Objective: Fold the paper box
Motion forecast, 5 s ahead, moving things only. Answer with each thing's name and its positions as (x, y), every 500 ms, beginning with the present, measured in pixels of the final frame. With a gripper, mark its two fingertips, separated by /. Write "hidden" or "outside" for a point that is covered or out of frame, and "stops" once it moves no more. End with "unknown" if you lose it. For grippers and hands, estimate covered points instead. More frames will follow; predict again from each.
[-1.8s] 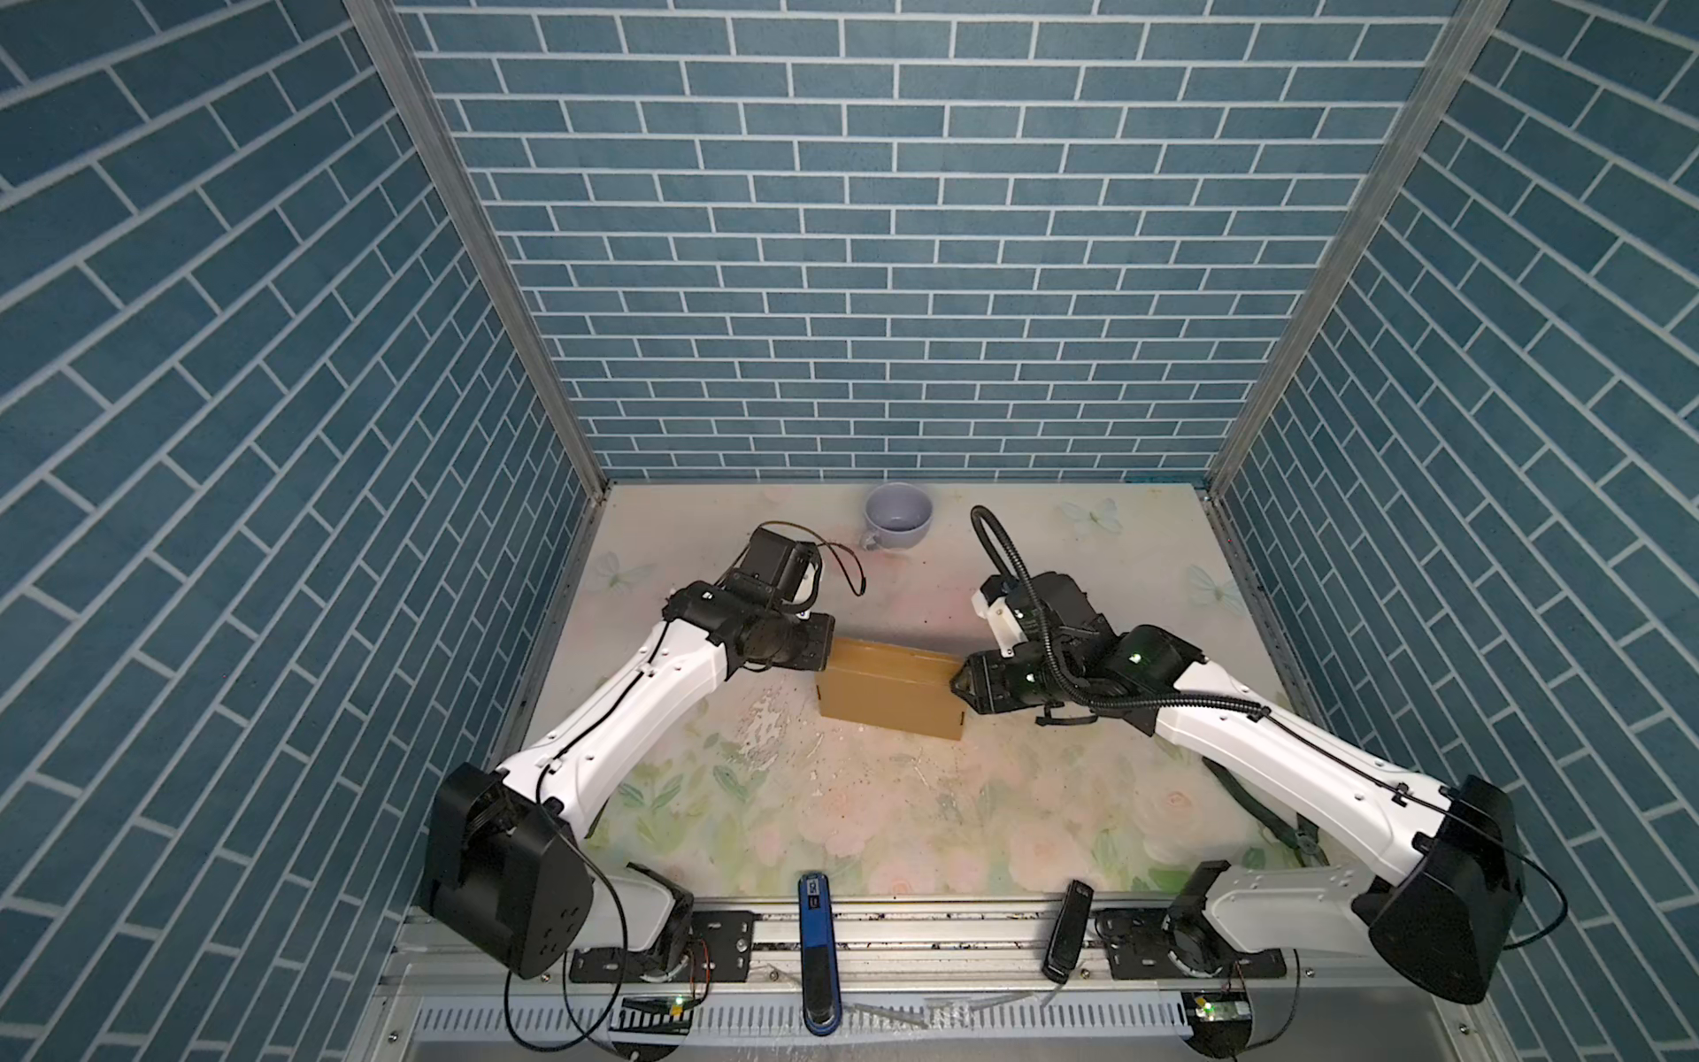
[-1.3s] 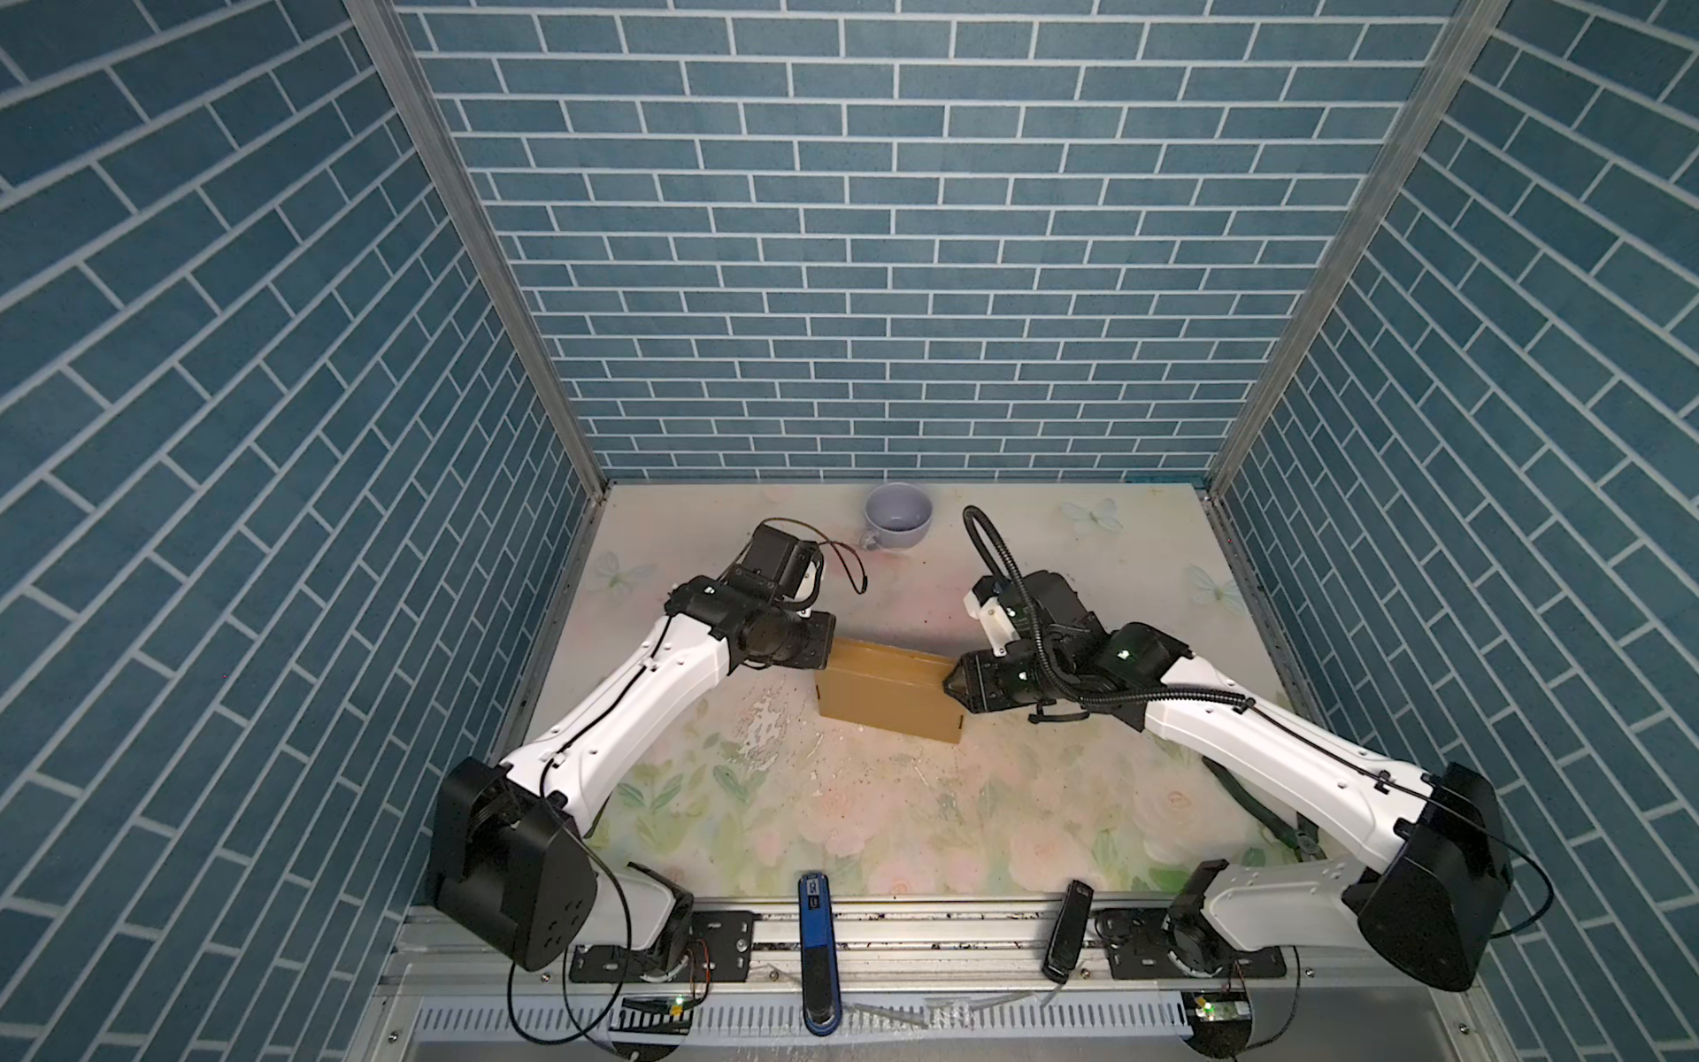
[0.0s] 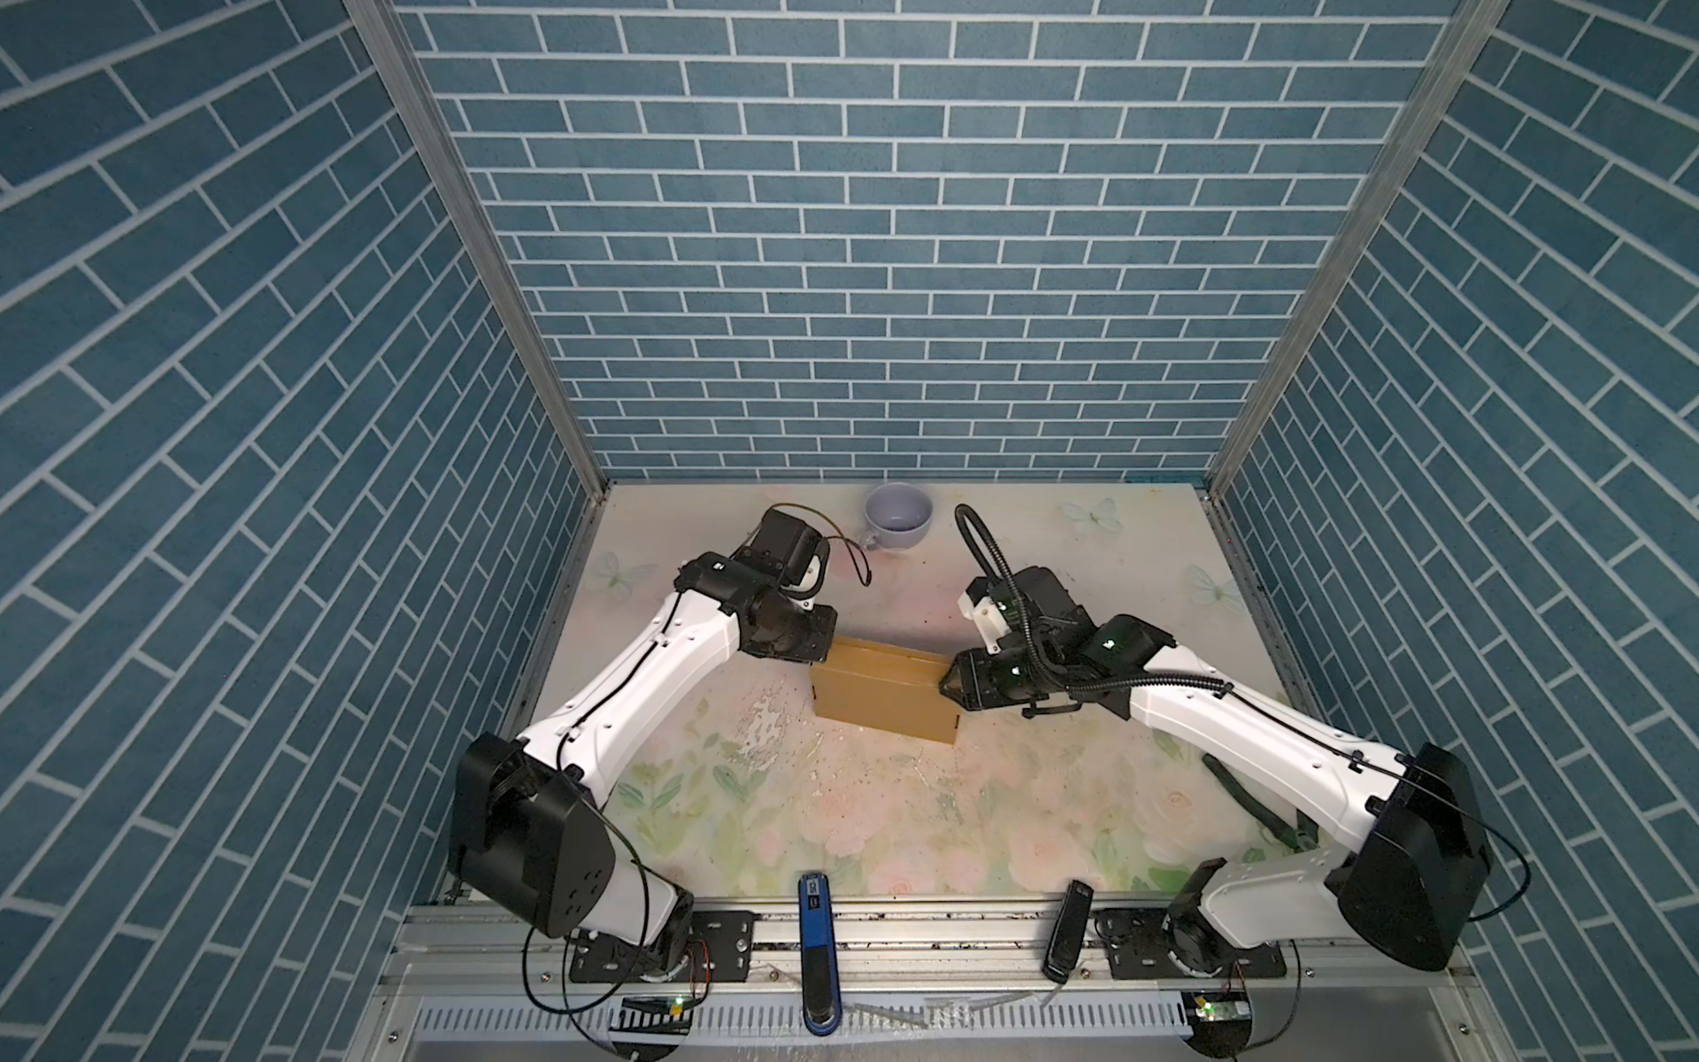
robot's right gripper: (940, 688)/(964, 686) (935, 682)/(960, 680) (934, 682)/(958, 679) (934, 682)/(958, 679) (937, 685)/(960, 682) (937, 689)/(965, 682) (939, 683)/(973, 672) (967, 693)/(1003, 669) (952, 692)/(983, 645) (938, 701)/(957, 651) (932, 699)/(950, 652)

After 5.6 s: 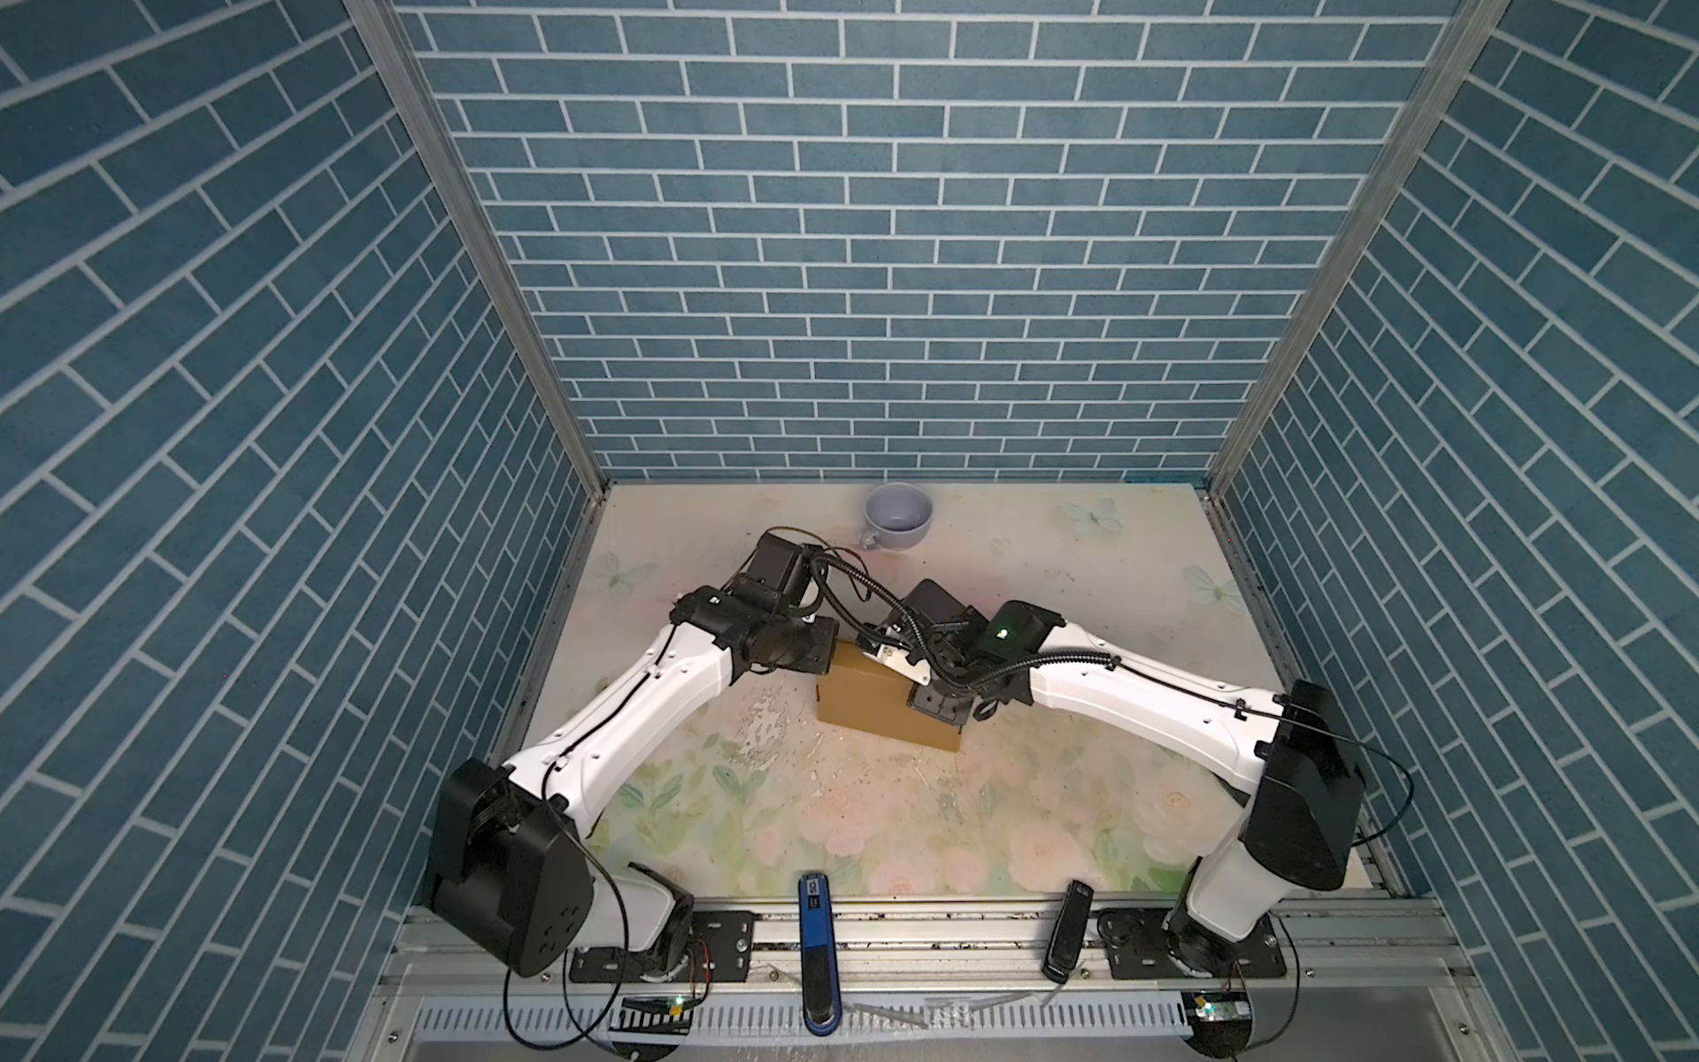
robot's left gripper: (821, 648)/(822, 649) (821, 649)/(822, 649) (816, 657)/(822, 658) (809, 660)/(827, 663) (791, 653)/(821, 657) (785, 614)/(817, 609) (804, 608)/(833, 600) (809, 624)/(835, 616) (811, 623)/(833, 616) (804, 634)/(827, 627) (804, 635)/(827, 628)
robot's right gripper: (924, 699)/(939, 658) (925, 696)/(938, 659) (926, 693)/(937, 663) (923, 685)/(933, 662) (922, 680)/(931, 659) (922, 677)/(931, 657) (920, 676)/(930, 657) (920, 675)/(929, 657) (919, 674)/(932, 649) (919, 651)/(944, 620) (921, 645)/(945, 619)

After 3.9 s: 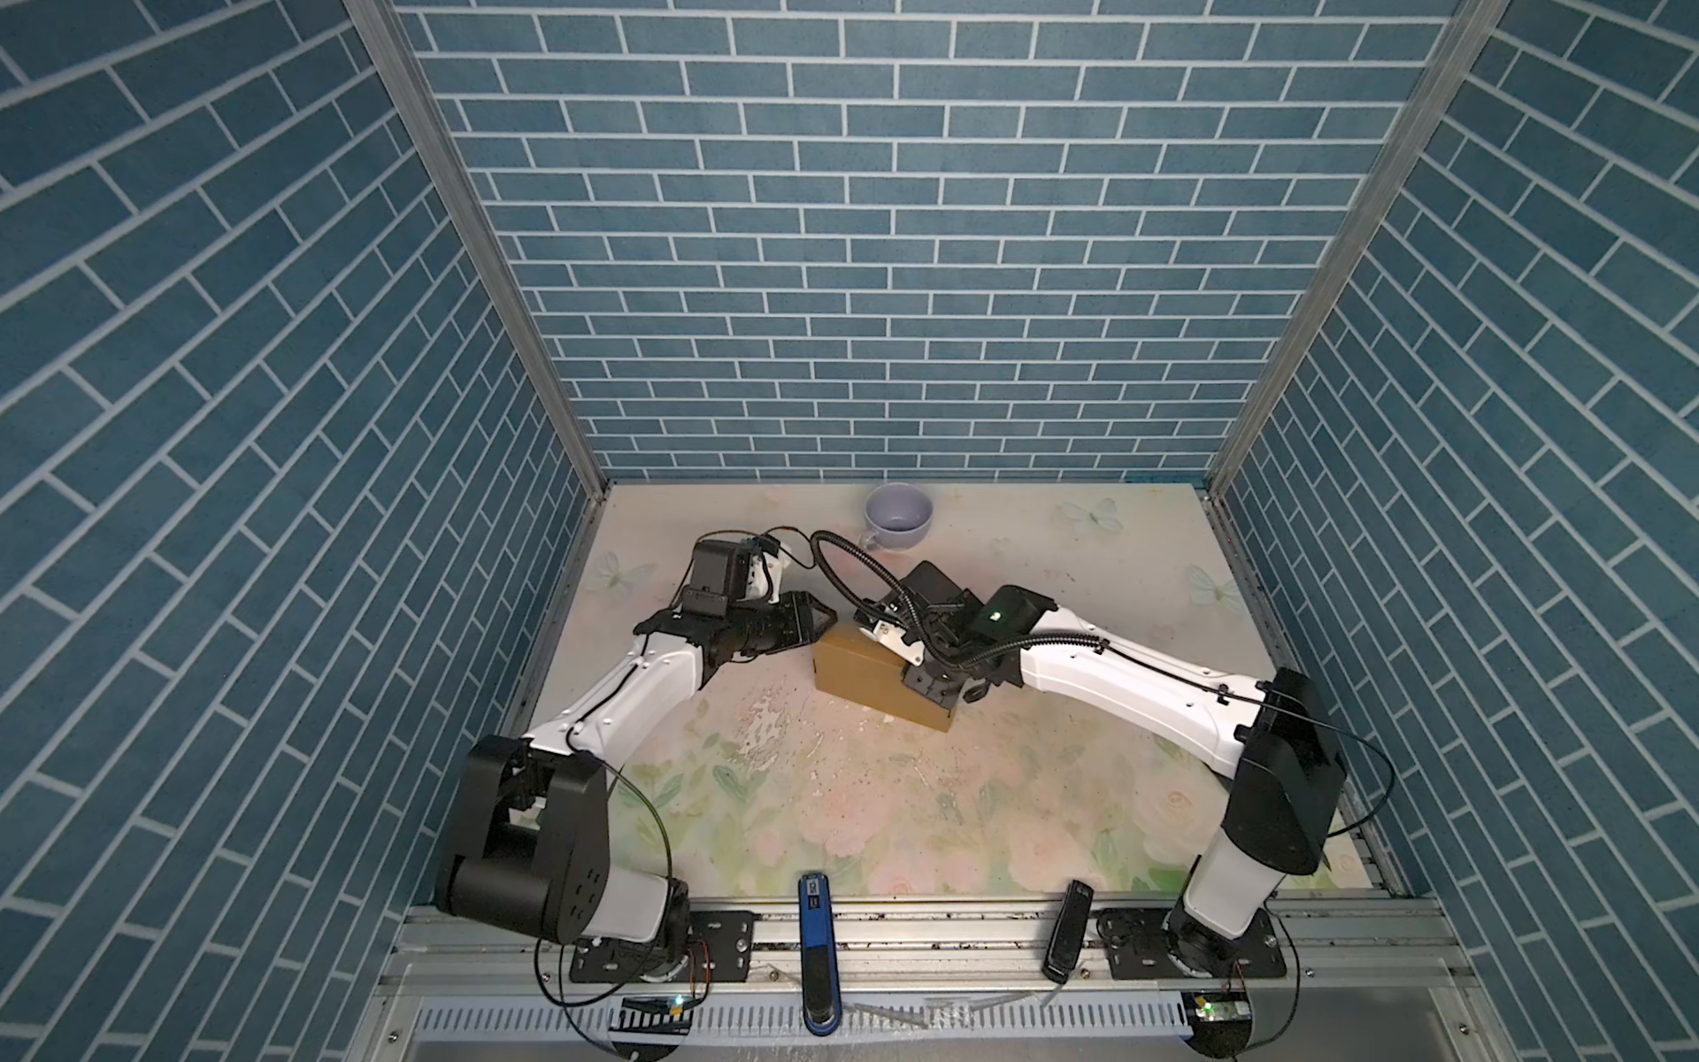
brown cardboard box: (887, 674) (888, 696) (890, 719) stops
robot's left gripper: (811, 623)/(834, 617) (805, 632)/(828, 625) (804, 638)/(826, 630) (808, 620)/(830, 615) (855, 642)/(871, 643) (867, 659)/(881, 662) (875, 663)/(887, 665) (887, 667)/(897, 669) (901, 668)/(909, 670) (914, 668)/(920, 670) (924, 669)/(928, 671)
robot's right gripper: (919, 674)/(931, 652) (920, 656)/(945, 625) (917, 644)/(942, 617) (959, 702)/(987, 676) (965, 784)/(996, 747) (962, 798)/(993, 761) (954, 799)/(984, 764) (957, 808)/(985, 774) (956, 798)/(982, 769) (958, 787)/(981, 763) (969, 776)/(991, 755)

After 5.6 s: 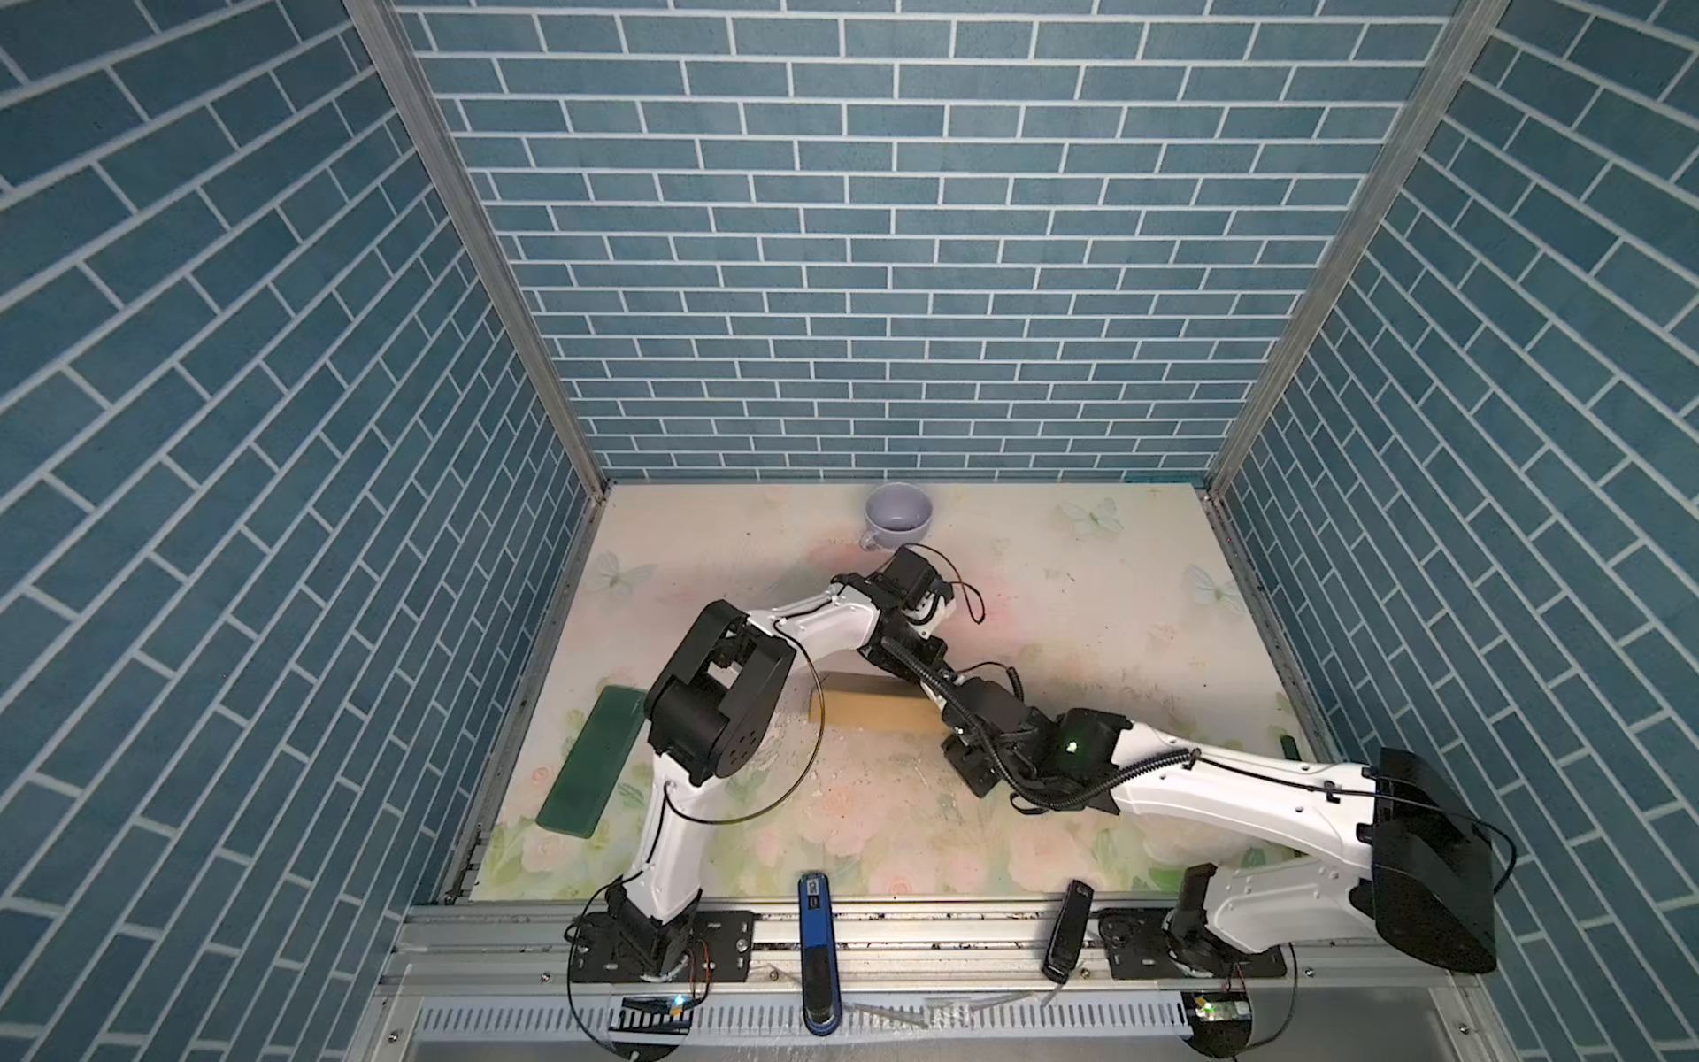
brown cardboard box: (884, 709) (879, 749) stops
robot's left gripper: (932, 676)/(936, 678) (938, 699)/(940, 700) (929, 701)/(932, 703) (929, 695)/(932, 696) (922, 690)/(930, 693) (887, 649)/(911, 654) (760, 654)/(806, 651) (742, 757)/(787, 742) (757, 761)/(798, 743) (776, 767)/(812, 751) (784, 767)/(816, 751)

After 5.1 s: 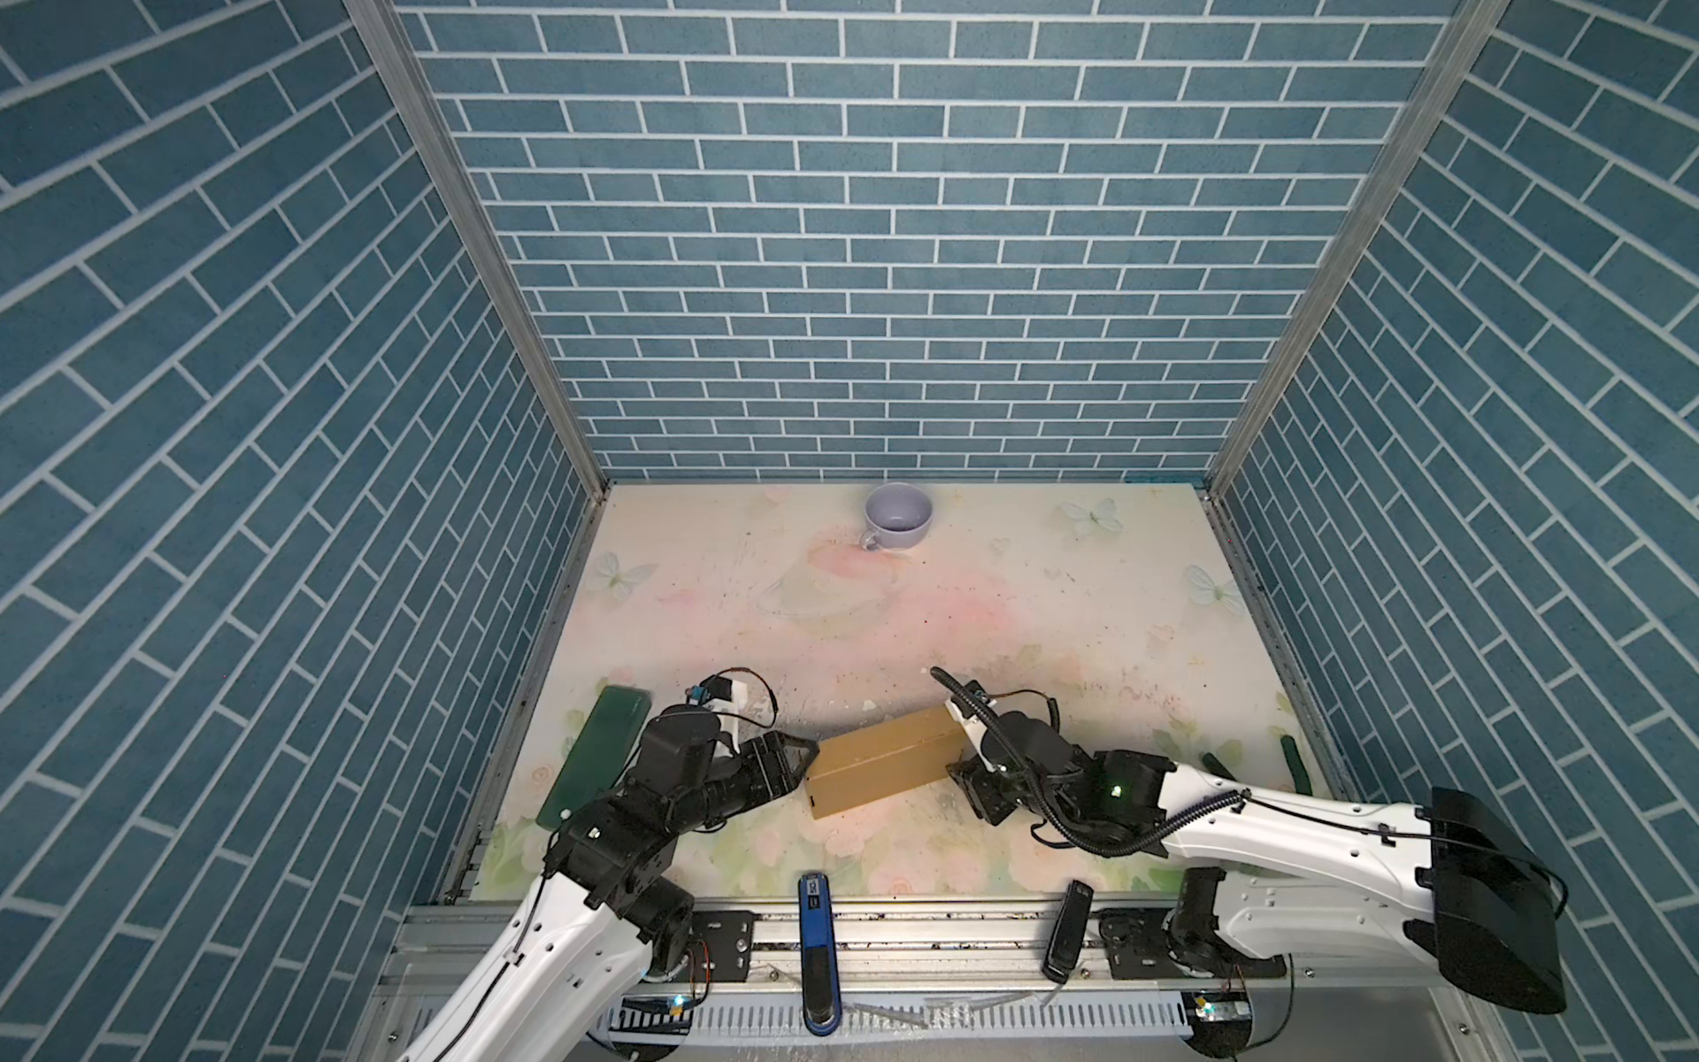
robot's left gripper: (784, 766)/(816, 751) (784, 759)/(814, 745) (785, 756)/(815, 743) (785, 755)/(815, 743) (785, 753)/(816, 741) (775, 773)/(810, 758) (801, 786)/(828, 776) (827, 807)/(854, 800) (792, 826)/(826, 817) (744, 701)/(798, 687) (635, 648)/(702, 626)
robot's right gripper: (949, 770)/(980, 745) (952, 773)/(987, 746) (981, 695)/(1016, 687) (941, 696)/(970, 691) (942, 713)/(961, 711) (945, 715)/(962, 714) (948, 732)/(965, 729) (965, 750)/(983, 747) (973, 780)/(994, 776) (1013, 710)/(1063, 711) (1118, 643)/(1183, 662)

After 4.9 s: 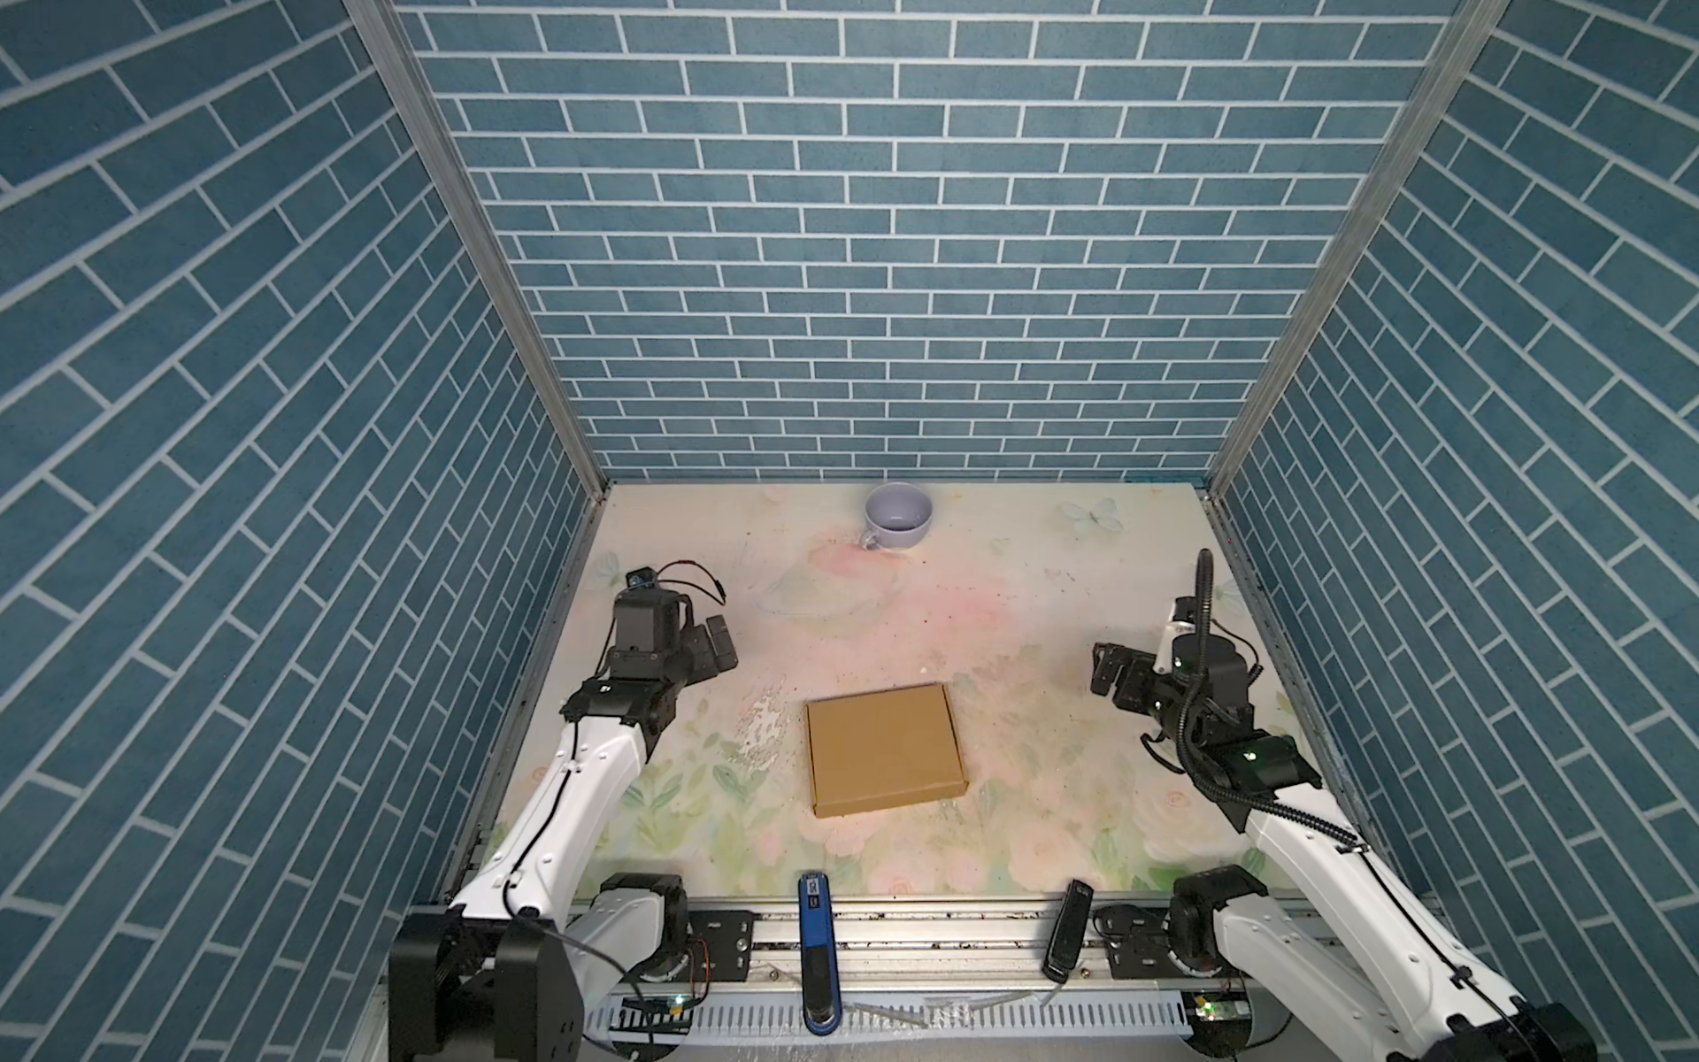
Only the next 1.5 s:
robot's left gripper: (653, 652)/(719, 631) (636, 656)/(702, 643) (651, 637)/(716, 630) (667, 616)/(731, 618)
robot's right gripper: (1098, 648)/(1162, 664) (1151, 639)/(1218, 659) (1154, 644)/(1220, 661) (1136, 632)/(1198, 644)

